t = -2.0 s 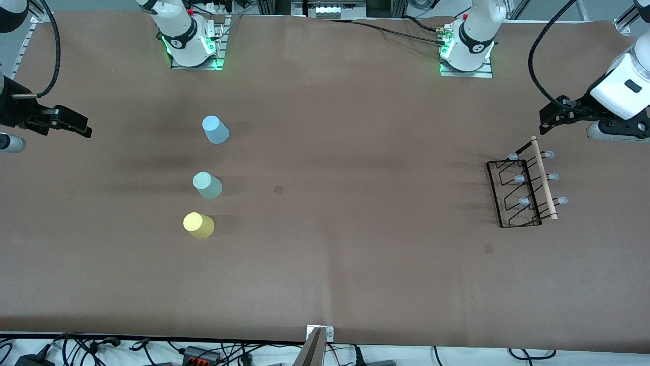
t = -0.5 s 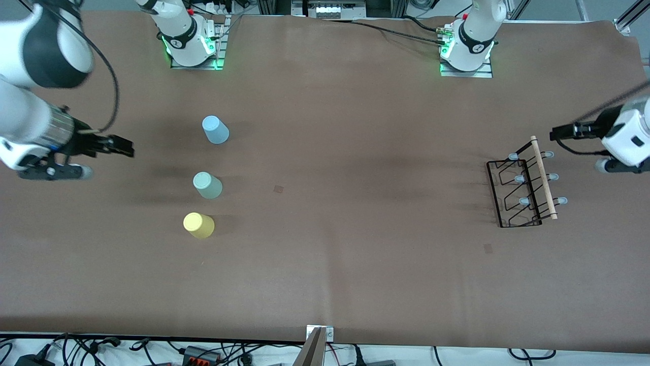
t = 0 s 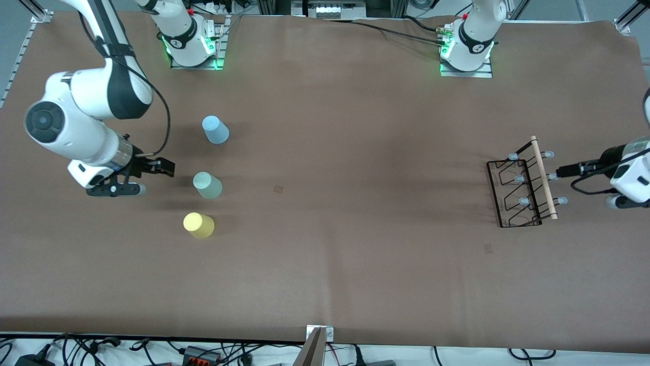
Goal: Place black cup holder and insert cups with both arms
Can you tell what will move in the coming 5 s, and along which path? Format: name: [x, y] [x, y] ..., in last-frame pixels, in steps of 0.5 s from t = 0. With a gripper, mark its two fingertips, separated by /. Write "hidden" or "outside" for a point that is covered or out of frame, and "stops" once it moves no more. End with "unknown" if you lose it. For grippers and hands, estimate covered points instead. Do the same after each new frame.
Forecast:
black wire cup holder with wooden handle: [525, 186] [525, 186] [525, 186] [525, 186] [525, 185] [528, 187] [514, 191] [444, 186] [381, 177] [363, 171] [346, 166]
robot's left gripper: [558, 174]/[591, 170] [542, 186]/[570, 183] [533, 184]/[560, 184] [533, 179]/[549, 179] [537, 176]/[543, 176] [539, 175]/[544, 175] [538, 185]/[544, 185] [453, 181]/[459, 182] [379, 162]/[384, 162] [348, 154]/[353, 155] [343, 157]/[347, 157]
robot's right gripper: [141, 175]/[171, 174] [145, 176]/[174, 175] [144, 176]/[174, 175] [144, 176]/[174, 175] [144, 176]/[174, 175] [145, 177]/[175, 177] [169, 182]/[197, 183] [179, 181]/[206, 182] [186, 183]/[212, 184] [189, 183]/[215, 183] [194, 182]/[214, 182]

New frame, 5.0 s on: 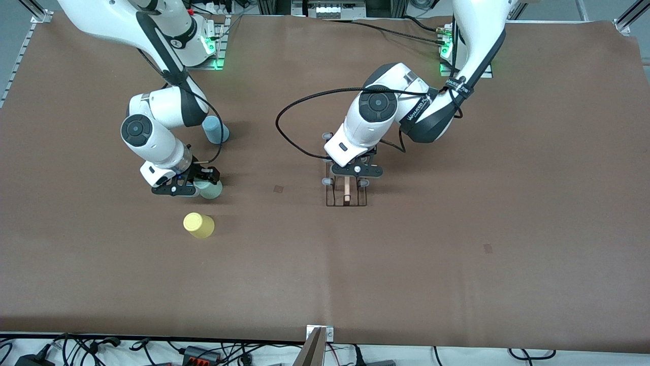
pale green cup: [208, 186] [210, 186] [210, 187] [203, 165] [249, 149] [295, 133] [314, 137] [321, 138] [323, 141] [321, 147] [320, 148]
robot's left gripper: [343, 156]/[348, 156] [338, 159]/[343, 159] [339, 170]/[364, 172] [401, 182]/[437, 184] [481, 185]/[521, 189] [517, 157]/[557, 163] [534, 144]/[573, 148] [548, 145]/[589, 147] [546, 136]/[586, 137] stops
robot's right gripper: [193, 182]/[215, 182] [198, 182]/[216, 182] [197, 182]/[216, 182] [188, 159]/[208, 160] [226, 137]/[247, 141] [285, 120]/[305, 125] [303, 127]/[323, 131] [311, 129]/[330, 133] [313, 133]/[332, 137] [309, 132]/[337, 137] [252, 157]/[283, 161]

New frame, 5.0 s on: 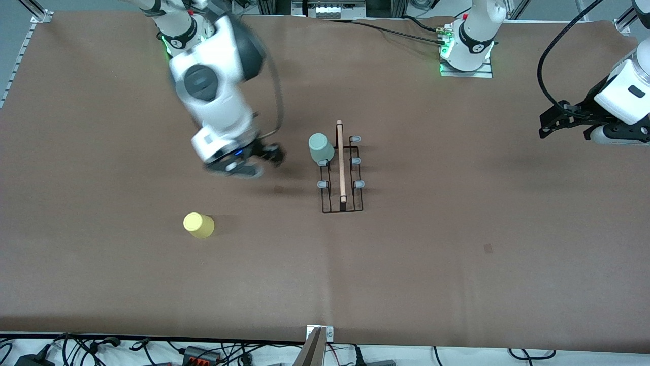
yellow cup: [199, 225] [199, 225] [198, 225] [198, 226] [197, 227] [207, 221] [242, 209] [280, 195] [318, 182] [324, 183] [326, 186]
robot's right gripper: [246, 161]/[276, 165] [165, 203]/[195, 204] [174, 219]/[202, 219] [178, 220]/[205, 219] [184, 222]/[202, 221] [192, 217]/[212, 216] [243, 180]/[264, 182] [294, 168]/[314, 172] [309, 171]/[330, 174] [313, 171]/[333, 174] [310, 171]/[339, 175]

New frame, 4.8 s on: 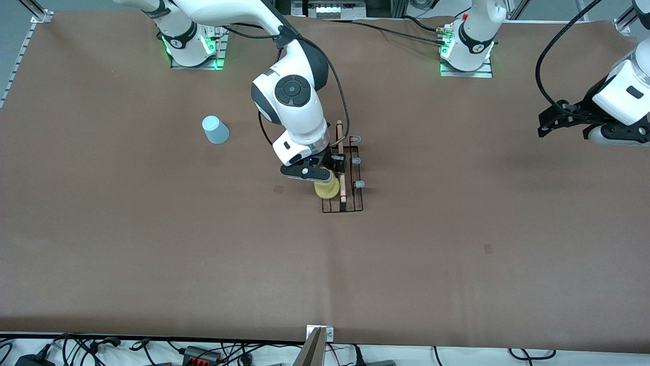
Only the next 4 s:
robot's right gripper: [313, 172]/[336, 175] [306, 174]/[336, 178] [219, 177]/[253, 183] [85, 168]/[120, 175] [40, 140]/[77, 150] [45, 142]/[84, 146] [44, 139]/[84, 142] [37, 139]/[79, 141] [38, 134]/[79, 137]

